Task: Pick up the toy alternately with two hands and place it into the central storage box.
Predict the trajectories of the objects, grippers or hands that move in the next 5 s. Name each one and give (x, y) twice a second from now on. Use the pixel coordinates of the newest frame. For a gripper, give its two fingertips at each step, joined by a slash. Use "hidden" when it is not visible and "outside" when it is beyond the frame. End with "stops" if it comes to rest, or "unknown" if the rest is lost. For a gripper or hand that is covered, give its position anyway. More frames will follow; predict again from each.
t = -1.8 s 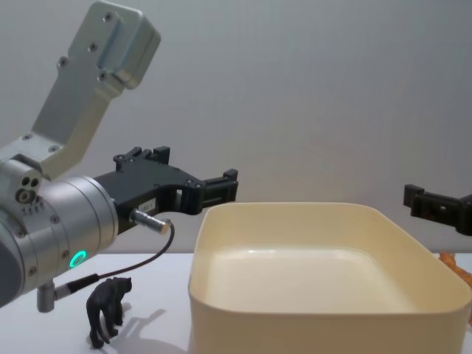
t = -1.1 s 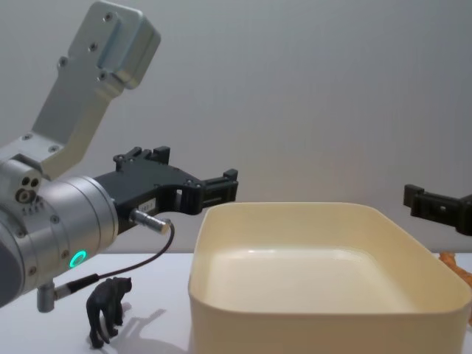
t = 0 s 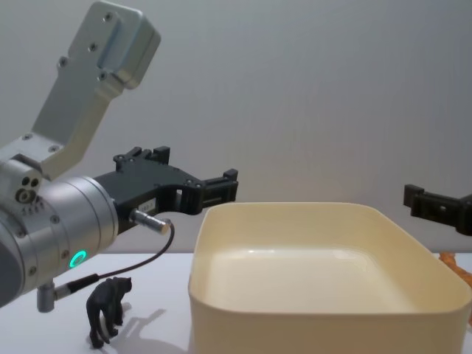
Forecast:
yellow toy animal: hidden hidden hidden hidden hidden hidden hidden hidden (471, 150) (423, 173) (354, 286)
right gripper: (409, 196)/(471, 182) outside outside outside outside outside outside outside outside (395, 187)/(410, 181) (337, 198)/(378, 184)

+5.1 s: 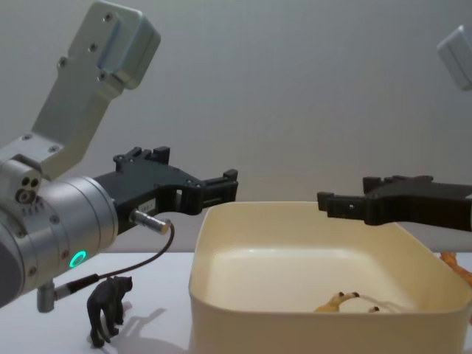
orange toy tiger: (465, 282) (465, 282) (465, 282) (465, 282) (465, 282) (465, 282) (466, 273) (468, 251) (471, 228) (448, 197) (370, 276)
right gripper: (323, 201)/(369, 185) (376, 197)/(432, 179) outside outside outside (462, 283)/(471, 276) (466, 291)/(471, 282) outside outside (440, 204)/(456, 198) (358, 196)/(389, 186)

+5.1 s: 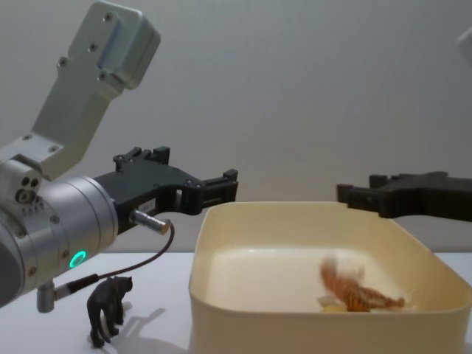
black toy panther: (107, 306) (107, 306) (107, 306) (107, 306) (107, 306) (107, 306) (107, 306) (100, 303) (108, 272) (135, 231) (176, 229)
left gripper: (162, 156)/(232, 182) (161, 157)/(231, 183) (120, 176)/(195, 190) (88, 222)/(164, 229) (78, 269)/(151, 275) (71, 293)/(141, 295) (82, 298)/(129, 299) (92, 298)/(116, 302) (102, 268)/(121, 274) (128, 222)/(148, 229) (167, 199)/(189, 210)
right gripper: (342, 194)/(376, 184) (310, 192)/(361, 178) (303, 191)/(354, 177) stops

